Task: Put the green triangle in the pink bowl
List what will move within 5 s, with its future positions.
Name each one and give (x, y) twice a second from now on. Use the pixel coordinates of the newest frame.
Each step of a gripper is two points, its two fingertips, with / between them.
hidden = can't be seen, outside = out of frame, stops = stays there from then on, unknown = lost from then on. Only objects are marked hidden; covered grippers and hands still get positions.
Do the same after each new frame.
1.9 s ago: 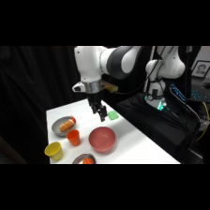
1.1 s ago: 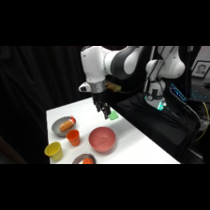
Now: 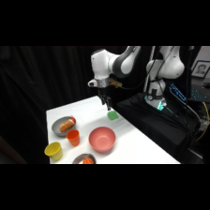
green sponge: (113, 115) (113, 115) (113, 115) (113, 115) (113, 115) (113, 115) (113, 115) (112, 114) (111, 111) (111, 106) (109, 104)
gripper: (103, 104)/(109, 110) (106, 104)/(111, 109) (109, 104)/(113, 109) (109, 105)/(113, 110) (109, 108)/(113, 113) (111, 110)/(114, 116) (111, 113)/(113, 115) (112, 114)/(112, 114) (111, 110)/(112, 111) (110, 105)/(110, 106) (109, 102)/(109, 103)

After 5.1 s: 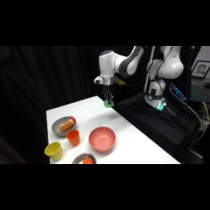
green sponge: (109, 103) (108, 106) (104, 112) (102, 118) (102, 124) (101, 132) (101, 137) (102, 141) stops
gripper: (108, 103)/(109, 104) (107, 105)/(108, 106) (104, 110)/(105, 111) (101, 116)/(102, 117) (102, 123)/(103, 124) (100, 130)/(101, 131) (100, 135)/(101, 137) (99, 135)/(104, 141) (99, 132)/(106, 142) (98, 127)/(105, 137) (99, 119)/(107, 128)

